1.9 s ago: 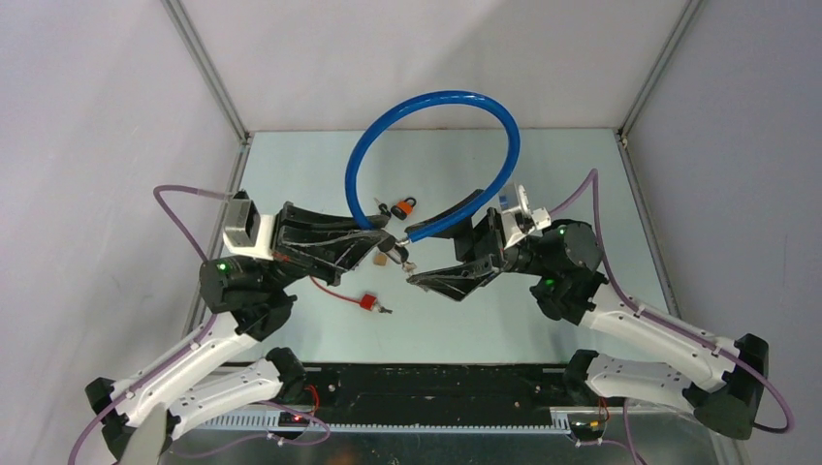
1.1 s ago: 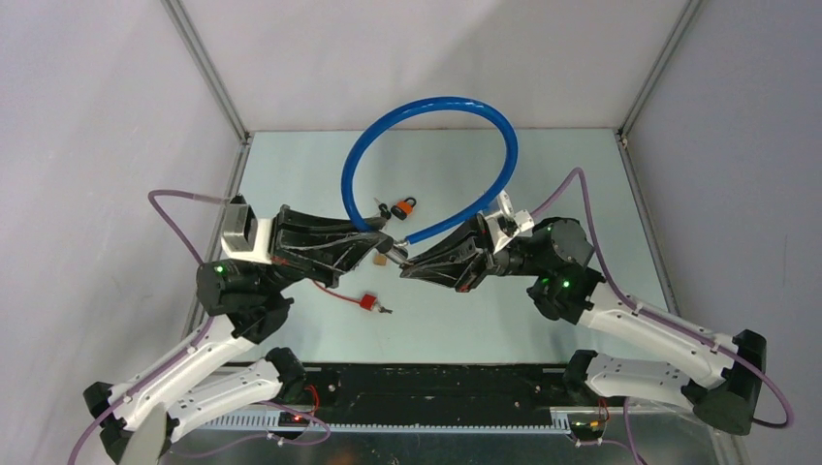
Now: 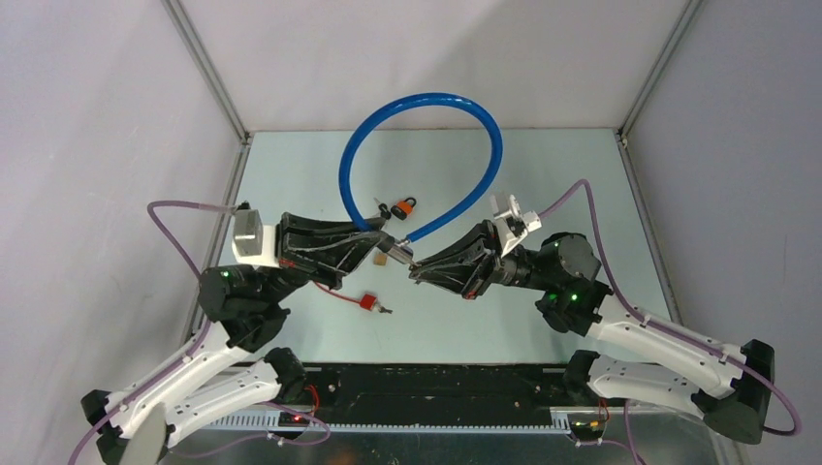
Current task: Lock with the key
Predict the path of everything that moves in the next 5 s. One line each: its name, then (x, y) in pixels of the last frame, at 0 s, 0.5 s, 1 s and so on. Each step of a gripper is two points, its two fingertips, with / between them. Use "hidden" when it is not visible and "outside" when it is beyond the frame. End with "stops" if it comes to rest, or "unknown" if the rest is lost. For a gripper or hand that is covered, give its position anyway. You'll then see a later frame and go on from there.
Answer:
blue cable lock: (420, 176) (420, 156) (319, 133) (388, 141) (454, 160) (495, 193) (491, 219) (468, 226) (457, 229) stops
silver keys for blue lock: (415, 267) (424, 261) (431, 261) (463, 232) (496, 218) (521, 220) (526, 228) (505, 228) (477, 229) (456, 232) (451, 232)
robot's left gripper: (381, 224)/(381, 224) (386, 211)/(386, 211) (320, 205)/(320, 206) (343, 197)/(343, 197) (437, 176)/(437, 176) (492, 204)/(493, 204) (467, 222)/(487, 204) (452, 203)/(482, 192) (419, 209)/(454, 202) (353, 229)/(389, 219) (320, 243)/(353, 232)
robot's right gripper: (410, 267)/(410, 266) (418, 254)/(418, 254) (425, 256)/(425, 256) (457, 221)/(457, 221) (495, 210)/(495, 210) (524, 212)/(524, 212) (527, 218)/(527, 218) (498, 230)/(499, 230) (479, 225)/(480, 225) (462, 222)/(479, 225) (400, 239)/(418, 227)

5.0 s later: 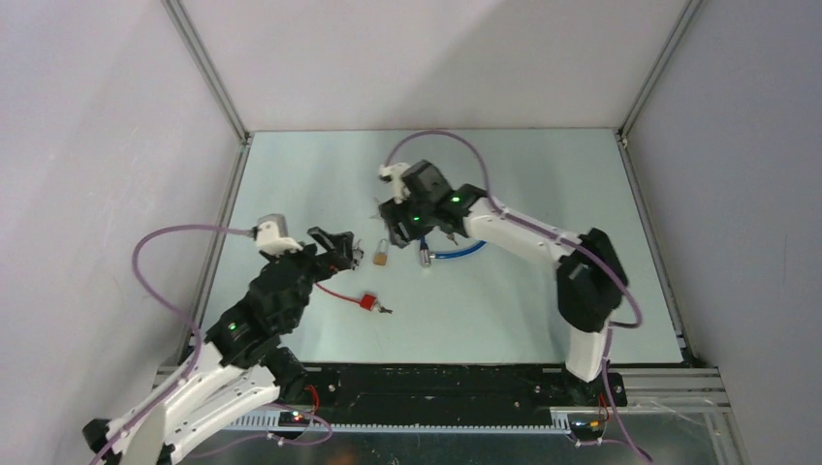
red cable padlock: (347, 293) (347, 293) (345, 293) (343, 293) (341, 247) (345, 215) (354, 215) (380, 219) (399, 222) (409, 214) (416, 202)
silver keys for red padlock: (384, 310) (384, 310) (382, 311) (379, 313) hidden hidden hidden (378, 288) (385, 291) (392, 284) (398, 273)
robot's left gripper: (316, 243)/(349, 232) (285, 245)/(316, 237) (286, 253)/(317, 248) (287, 253)/(318, 249) (293, 253)/(322, 246) (333, 232)/(352, 225) (361, 221)/(361, 221) (378, 229)/(378, 229) (396, 237)/(396, 237) (397, 224)/(412, 245) (388, 233)/(411, 255)
robot's right gripper: (392, 242)/(410, 229) (348, 306)/(366, 287) (358, 311)/(375, 293) (365, 313)/(372, 303) (363, 280)/(371, 270) (372, 273)/(381, 263) (369, 268)/(380, 256) (391, 244)/(410, 217) (384, 217)/(398, 198) (383, 202)/(383, 202) (392, 184)/(392, 184)

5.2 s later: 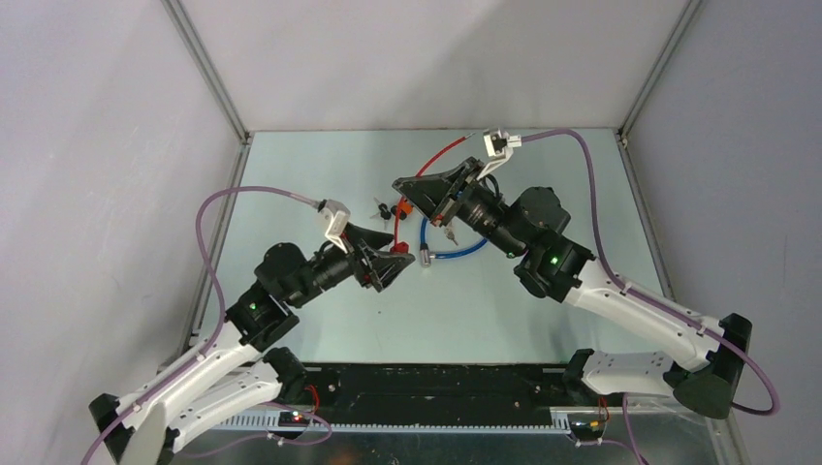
red cable padlock: (420, 197) (423, 192) (424, 192) (419, 189) (408, 184) (424, 214) (430, 235) (427, 242) (423, 244) (412, 239) (397, 242)
robot's left gripper: (394, 236)/(413, 254) (405, 245)/(408, 248) (402, 242)/(406, 247) (402, 242)/(406, 246) (385, 234)/(390, 238) (388, 251)/(392, 255) (390, 260)/(394, 264) (390, 265)/(394, 270) (392, 267)/(396, 272) (409, 257)/(412, 263) (413, 262)/(416, 268)
robot's right gripper: (396, 180)/(397, 180) (402, 174)/(402, 174) (403, 173)/(403, 173) (403, 174)/(403, 174) (425, 196)/(443, 190) (487, 192)/(499, 182) (467, 230)/(486, 201) (473, 233)/(480, 221) (474, 241)/(474, 241) (429, 229)/(429, 229) (405, 227)/(405, 227)

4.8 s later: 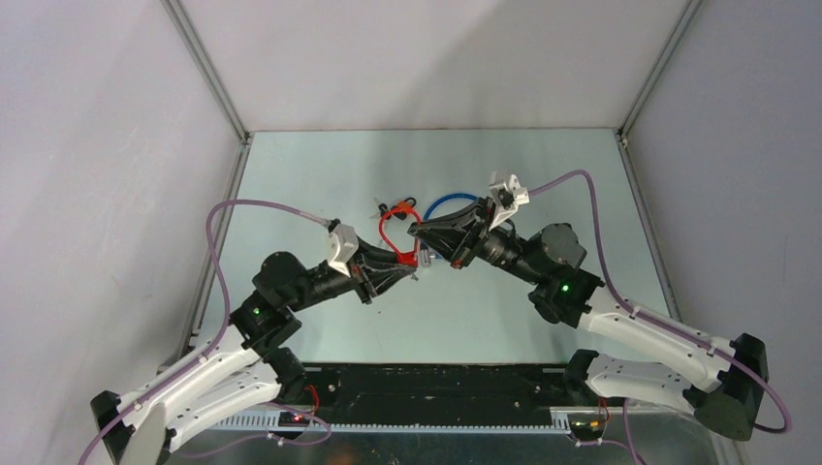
red cable padlock: (399, 239) (395, 246) (391, 250) (388, 255) (384, 258) (381, 263) (372, 252) (361, 233) (352, 229) (359, 241) (356, 239)
silver keys for red padlock: (414, 275) (407, 280) (406, 279) (404, 281) (404, 287) (400, 292) (398, 280) (397, 261) (398, 256) (403, 270) (397, 271)
robot's left gripper: (413, 260)/(416, 266) (411, 263)/(413, 269) (408, 260)/(410, 266) (405, 263)/(409, 268) (401, 271)/(404, 277) (397, 273)/(400, 278) (400, 272)/(403, 277) (389, 234)/(392, 238) (385, 237)/(387, 242) (396, 253)/(397, 260) (392, 249)/(393, 256)
robot's right gripper: (409, 226)/(409, 226) (404, 227)/(404, 227) (403, 231)/(403, 231) (393, 252)/(393, 252) (387, 250)/(387, 250) (387, 260)/(387, 260) (390, 258)/(391, 256) (411, 283)/(416, 250) (400, 273)/(401, 255) (395, 261)/(388, 250) (394, 270)/(388, 263)

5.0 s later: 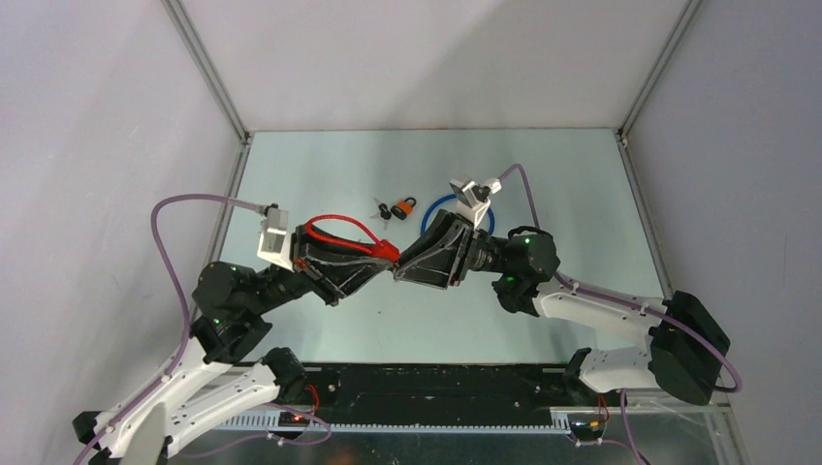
red cable padlock: (356, 239) (356, 239) (353, 239) (352, 238) (353, 228) (359, 214) (359, 214) (359, 219) (367, 228) (365, 226) (361, 218)
silver keys for red padlock: (397, 271) (396, 271) (396, 270) (395, 270) (390, 264) (389, 252) (388, 253) (390, 260) (398, 272) (396, 270) (392, 264)
robot's left gripper: (391, 249)/(393, 256) (391, 248)/(392, 255) (390, 249)/(392, 255) (389, 249)/(390, 256) (387, 244)/(388, 250) (388, 232)/(391, 236) (384, 234)/(387, 236) (388, 241)/(390, 245) (396, 251)/(398, 255) (395, 248)/(396, 252) (390, 240)/(392, 244)
robot's right gripper: (393, 272)/(387, 265) (390, 274)/(383, 264) (391, 271)/(385, 263) (389, 265)/(387, 262) (382, 260)/(381, 256) (385, 245)/(388, 241) (383, 271)/(398, 243) (399, 277)/(402, 250) (390, 268)/(390, 256) (387, 264)/(387, 259) (387, 261)/(387, 258)

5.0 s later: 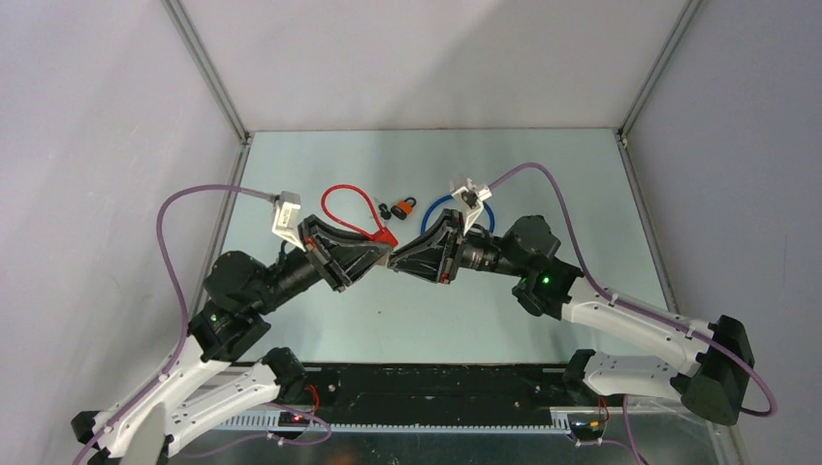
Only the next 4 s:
red cable padlock: (361, 217) (352, 214) (409, 256) (418, 293) stops
silver keys for red padlock: (392, 263) (414, 270) (460, 243) (455, 278) (430, 292) (425, 296) stops
robot's left gripper: (389, 238)/(391, 242) (373, 221)/(376, 225) (414, 281)/(418, 283) (418, 317)/(422, 318) (398, 313)/(419, 314) (357, 300)/(389, 296) (328, 276)/(361, 270) (271, 262)/(301, 257) (238, 266)/(267, 261)
robot's right gripper: (387, 262)/(388, 258) (405, 269)/(406, 266) (461, 237)/(463, 237) (453, 272)/(456, 272) (426, 286)/(429, 286) (416, 283)/(434, 284) (456, 240)/(491, 246) (631, 222)/(664, 246) (681, 244)/(710, 274)

